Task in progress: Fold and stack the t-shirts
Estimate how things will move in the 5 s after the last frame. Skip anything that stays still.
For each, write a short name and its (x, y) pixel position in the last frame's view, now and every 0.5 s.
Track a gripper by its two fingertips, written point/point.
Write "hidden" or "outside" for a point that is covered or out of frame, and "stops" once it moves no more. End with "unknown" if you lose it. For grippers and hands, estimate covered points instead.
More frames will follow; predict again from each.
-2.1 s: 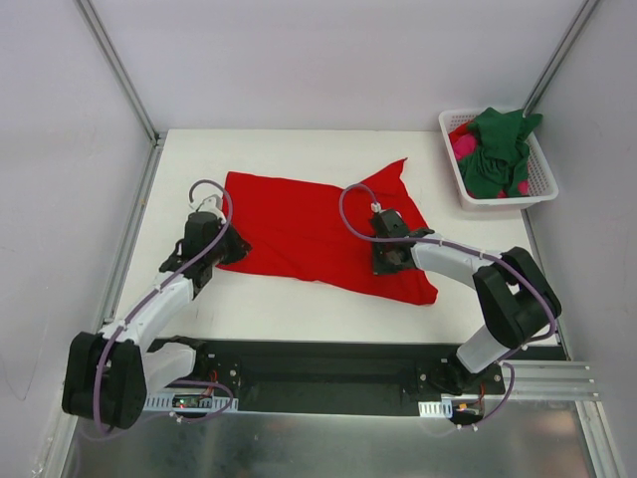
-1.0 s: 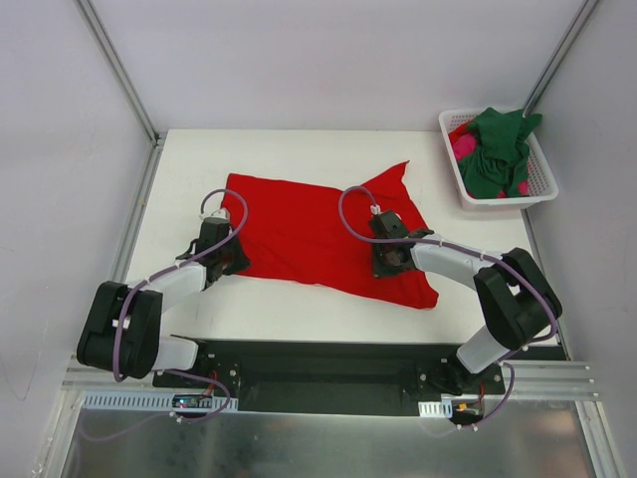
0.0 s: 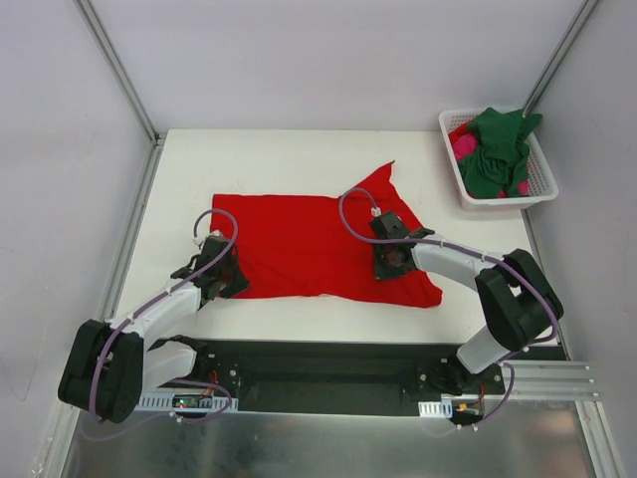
robot's left gripper: (246, 287)/(246, 287) (238, 298)/(238, 298) (236, 299)/(236, 299) (229, 256)/(231, 255) (203, 233)/(216, 227) (190, 210)/(201, 203) (194, 201)/(203, 195) stops
robot's right gripper: (379, 278)/(379, 278) (383, 283)/(383, 283) (397, 297)/(397, 297) (390, 258)/(396, 257) (408, 184)/(421, 187) (399, 172)/(410, 177) (389, 162)/(399, 167) (383, 170)/(392, 176) (380, 157)/(388, 164) (378, 161)/(385, 168) (379, 160)/(383, 164)

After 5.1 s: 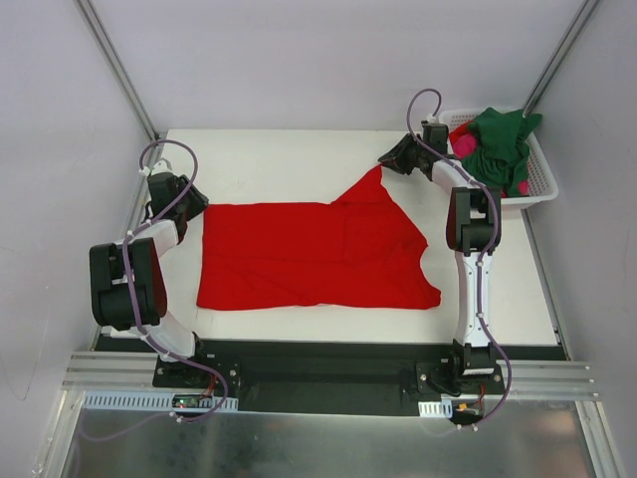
robot's left gripper: (198, 202)/(205, 198) (196, 205)/(204, 199) (195, 201)/(204, 196) (201, 202)/(205, 199) (201, 207)/(205, 204) (203, 204)/(207, 201) (206, 203)/(206, 203) (207, 203)/(207, 203) (207, 199)/(207, 199) (205, 201)/(205, 201) (195, 210)/(195, 210)
robot's right gripper: (380, 160)/(383, 163) (381, 163)/(381, 163) (381, 169)/(381, 169) (382, 168)/(382, 168) (384, 169)/(384, 169) (385, 169)/(385, 169) (386, 169)/(386, 169) (390, 154)/(390, 154) (393, 150)/(393, 150) (395, 168)/(395, 168) (413, 199)/(413, 199)

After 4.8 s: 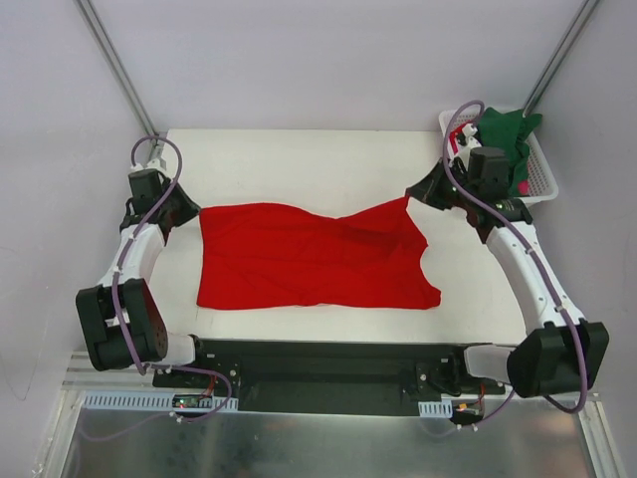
red t-shirt: (318, 257) (318, 264) (318, 269) (319, 271) (320, 273) (320, 273) (320, 274) stops
robot's left gripper: (199, 207)/(199, 207) (190, 221)/(190, 221) (191, 233)/(191, 233) (190, 243)/(190, 243) (189, 253)/(189, 253) (189, 256)/(189, 256) (191, 259)/(191, 259) (189, 261)/(189, 261) (174, 266)/(198, 257) (191, 242)/(213, 233) (263, 253)/(276, 252)
robot's right gripper: (409, 191)/(409, 191) (420, 214)/(420, 214) (427, 231)/(427, 231) (426, 252)/(426, 252) (426, 269)/(426, 269) (427, 274)/(427, 274) (428, 280)/(428, 280) (427, 288)/(427, 288) (417, 297)/(446, 306) (416, 285)/(446, 294) (415, 281)/(420, 282)

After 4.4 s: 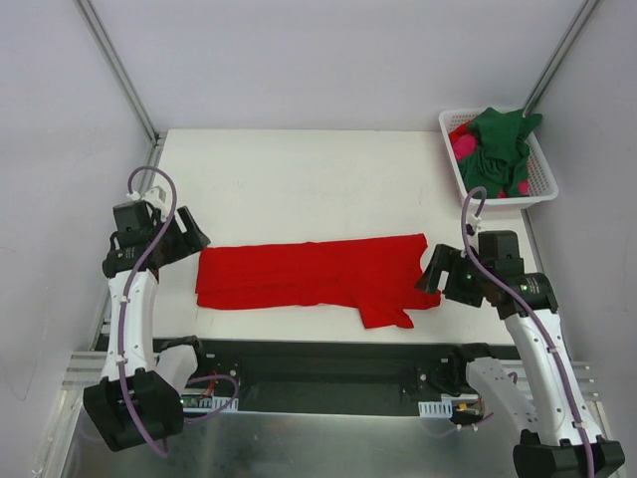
red t-shirt: (323, 277) (323, 277) (323, 277) (323, 277) (324, 275) (327, 270) (330, 261) (330, 256) stops
robot's left gripper: (185, 248)/(208, 239) (258, 253)/(275, 250) (266, 249)/(266, 249) (264, 261)/(264, 261) (263, 275)/(263, 275) (270, 270)/(270, 270) (273, 259)/(273, 259) (268, 254)/(268, 254) (278, 227)/(288, 228) (343, 291)/(356, 297) (360, 308)/(372, 315)
robot's right gripper: (417, 286)/(446, 295) (415, 282)/(426, 285) (381, 268)/(381, 268) (364, 268)/(364, 268) (362, 273)/(362, 273) (367, 265)/(367, 265) (373, 254)/(373, 254) (380, 248)/(380, 248) (391, 247)/(408, 245) (408, 292)/(428, 295) (408, 313)/(428, 319)

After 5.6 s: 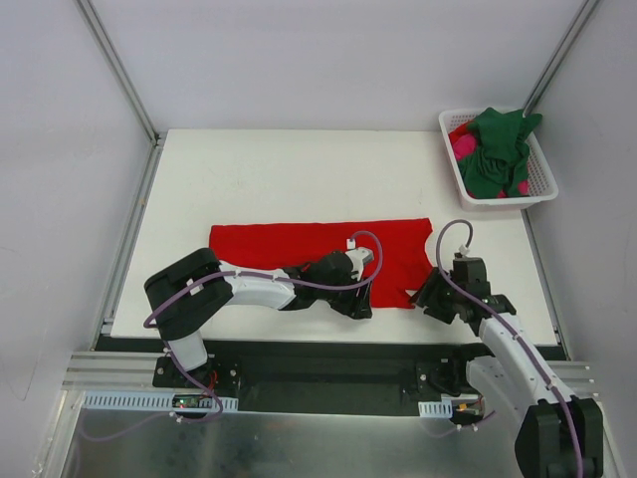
robot's left gripper: (360, 308)/(372, 314) (360, 308)/(372, 315) (360, 308)/(372, 314) (360, 308)/(371, 314) (360, 308)/(371, 314) (359, 304)/(371, 311) (358, 304)/(371, 310) (357, 302)/(370, 309) (356, 297)/(369, 306) (379, 296)/(392, 302) (377, 292)/(392, 297)
robot's right gripper: (410, 301)/(425, 310) (411, 305)/(417, 309) (410, 303)/(416, 307) (410, 299)/(415, 303) (412, 301)/(413, 301) (415, 295)/(415, 295) (414, 278)/(414, 278) (409, 252)/(409, 252) (405, 241)/(405, 241) stops

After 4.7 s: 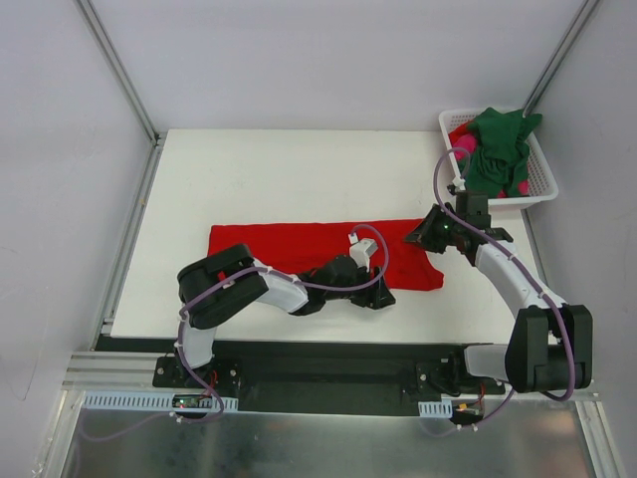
robot's left gripper: (380, 296)/(394, 300) (374, 285)/(390, 289) (376, 280)/(386, 282) (378, 281)/(380, 281) (355, 293)/(357, 293) (342, 281)/(355, 286) (370, 293)/(380, 304) (385, 288)/(395, 299) (386, 286)/(396, 297) (385, 286)/(390, 291) (374, 287)/(374, 287)

